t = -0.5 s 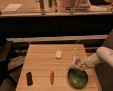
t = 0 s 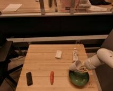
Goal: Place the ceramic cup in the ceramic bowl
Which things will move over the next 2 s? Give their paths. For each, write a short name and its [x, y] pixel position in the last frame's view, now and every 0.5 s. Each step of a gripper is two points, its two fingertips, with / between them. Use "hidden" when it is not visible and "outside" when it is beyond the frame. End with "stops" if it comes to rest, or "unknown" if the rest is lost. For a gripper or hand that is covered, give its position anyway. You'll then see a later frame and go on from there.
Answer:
white ceramic cup: [76, 66] [76, 67] [75, 70] stops
robot's right gripper: [80, 71]/[79, 70] [80, 73]/[78, 71] [80, 75]/[76, 71] [81, 77]/[74, 70] [81, 77]/[74, 70]

